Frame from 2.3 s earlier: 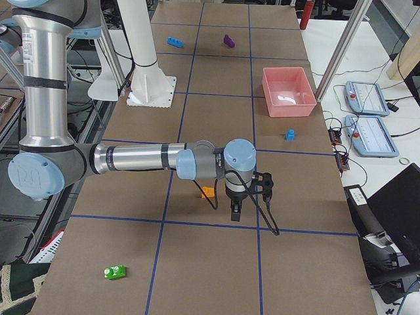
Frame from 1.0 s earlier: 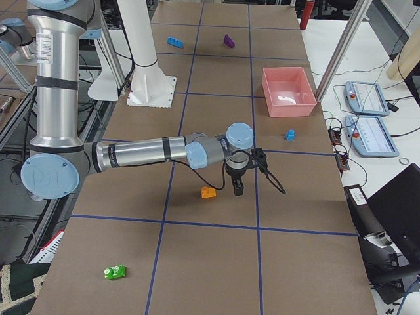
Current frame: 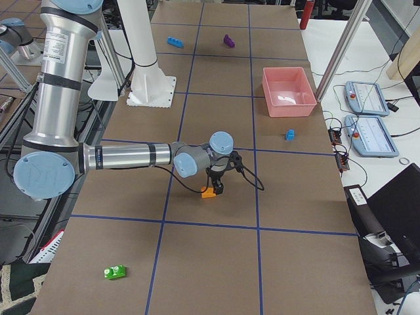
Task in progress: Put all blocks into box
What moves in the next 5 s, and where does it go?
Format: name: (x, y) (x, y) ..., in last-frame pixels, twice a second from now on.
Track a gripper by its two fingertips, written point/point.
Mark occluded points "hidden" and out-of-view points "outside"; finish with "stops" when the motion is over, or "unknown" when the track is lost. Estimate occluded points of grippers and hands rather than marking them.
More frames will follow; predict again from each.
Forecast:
orange block: (208, 192) (209, 192) (210, 191) (218, 183) (233, 164) (248, 139) (263, 114) (269, 102) (278, 92) (287, 81) (291, 80)
purple block: (229, 41) (229, 41) (229, 41) (229, 41) (229, 41) (229, 41) (229, 41) (229, 41) (229, 37) (230, 32) (234, 29)
robot's left gripper: outside outside outside outside (243, 9)/(237, 14) (234, 27)/(228, 32) (231, 37)/(224, 42) (229, 40)/(224, 45) (226, 42)/(224, 44) (229, 34)/(226, 35) (231, 30)/(229, 31)
robot's right gripper: (205, 178)/(211, 195) (204, 184)/(209, 200) (205, 191)/(207, 198) (214, 180)/(215, 187) (233, 158)/(235, 164) (251, 133)/(253, 139) (260, 112)/(262, 118) (268, 99)/(269, 105) (277, 85)/(279, 90) (282, 75)/(283, 80) (294, 74)/(296, 79)

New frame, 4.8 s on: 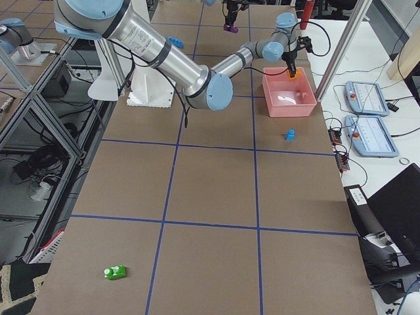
orange block: (293, 74) (287, 92) hidden hidden hidden hidden hidden hidden hidden hidden hidden
purple block: (230, 28) (241, 30) (256, 37) (274, 48) (292, 59) hidden hidden hidden hidden hidden hidden
small blue block: (289, 135) (289, 135) (289, 135) (289, 135) (289, 135) (289, 135) (289, 135) (289, 135) (291, 134) (295, 128) (298, 116)
robot's left gripper: (230, 30)/(228, 31) (238, 31)/(236, 32) (256, 41)/(255, 43) (280, 55)/(280, 56) (293, 61)/(293, 64) (293, 67)/(293, 70) (292, 65)/(292, 72) (288, 56)/(288, 63) (270, 38)/(268, 45) (249, 23)/(245, 30) (232, 17)/(226, 24)
robot's right gripper: (291, 73)/(292, 77) (296, 73)/(298, 81) (298, 77)/(304, 89) (295, 102)/(303, 113) (288, 117)/(296, 129) (283, 125)/(290, 137) (286, 127)/(293, 138) (288, 130)/(294, 140) (288, 131)/(293, 140) (291, 132)/(293, 136) (302, 111)/(303, 116)

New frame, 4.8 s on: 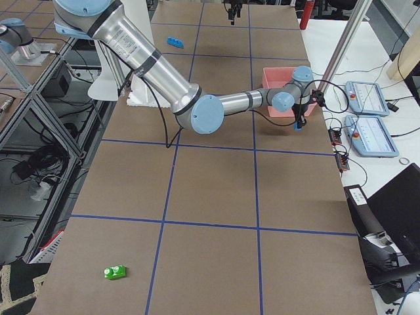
small blue block: (298, 125) (299, 99) (300, 76) (296, 77) (296, 85) (296, 92) (295, 100) stops
long blue block: (175, 43) (175, 43) (175, 43) hidden hidden hidden hidden hidden (175, 41) (176, 36) (184, 32)
robot's left gripper: (237, 18)/(231, 25) (223, 21)/(216, 27) (206, 28)/(200, 34) (195, 32)/(189, 37) (184, 36)/(178, 42) (181, 38)/(175, 44) (180, 39)/(174, 45) (179, 40)/(174, 46) (178, 42)/(175, 45) (177, 38)/(175, 40) (183, 32)/(181, 34)
robot's right gripper: (298, 121)/(300, 126) (306, 87)/(307, 92) (299, 74)/(299, 79) (296, 76)/(296, 81) (298, 74)/(299, 81) (299, 68)/(300, 80) (301, 67)/(302, 79) (300, 61)/(300, 73) (285, 57)/(289, 67) (266, 78)/(273, 88) (247, 115)/(254, 128)

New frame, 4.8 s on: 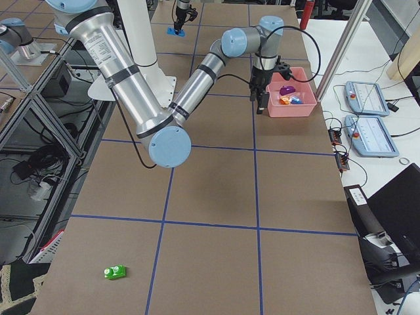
long blue block: (176, 32) (201, 30) (232, 35) (264, 40) (289, 44) (305, 49) (306, 52) (304, 58) (298, 78) (292, 96) (292, 96)
green block: (115, 272) (115, 272) (115, 272) (115, 272) (115, 272) (115, 272) (115, 272) (115, 272) (115, 272) (124, 270) (144, 262)
robot's left gripper: (179, 33)/(177, 35) (201, 31)/(200, 33) (235, 29)/(235, 31) (261, 34)/(262, 36) (294, 44)/(298, 45) (304, 46)/(308, 47) (306, 49)/(310, 50) (303, 57)/(307, 59) (295, 67)/(299, 69) (290, 67)/(298, 72) (290, 67)/(298, 72)
robot's right gripper: (252, 103)/(259, 115) (238, 137)/(245, 152) (219, 165)/(225, 182) (195, 195)/(202, 215) (168, 225)/(174, 247) (138, 249)/(141, 273) (116, 258)/(117, 282) (107, 260)/(106, 284) (108, 262)/(108, 284) (113, 271)/(113, 281) (133, 264)/(134, 273)

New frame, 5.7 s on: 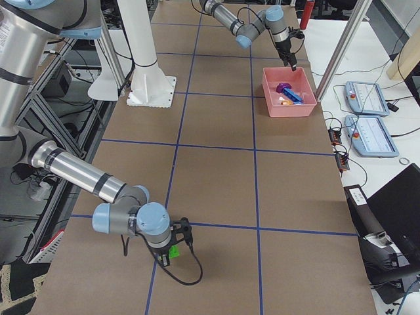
green block: (169, 252) (244, 183) (279, 136) (289, 102) hidden hidden hidden hidden hidden hidden hidden
robot's left gripper: (282, 66)/(289, 70) (266, 52)/(270, 57) (250, 28)/(251, 34) (243, 13)/(241, 20) (240, 7)/(239, 15) (239, 6)/(237, 14) (240, 1)/(238, 8) outside/(235, 2) outside stops
robot's right gripper: (201, 228)/(203, 237) (260, 170)/(264, 177) (275, 117)/(277, 122) (286, 95)/(287, 100) (291, 86)/(293, 90) (293, 75)/(296, 86) (296, 80)/(302, 92) (281, 125)/(289, 140) (253, 175)/(258, 195) (234, 200)/(235, 223) (227, 191)/(226, 215)

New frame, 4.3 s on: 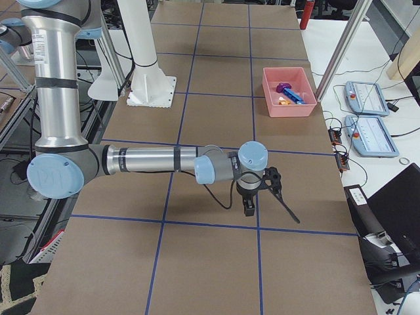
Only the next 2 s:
robot's right gripper: (240, 194)/(243, 216) (229, 196)/(229, 220) (227, 189)/(226, 212) stops

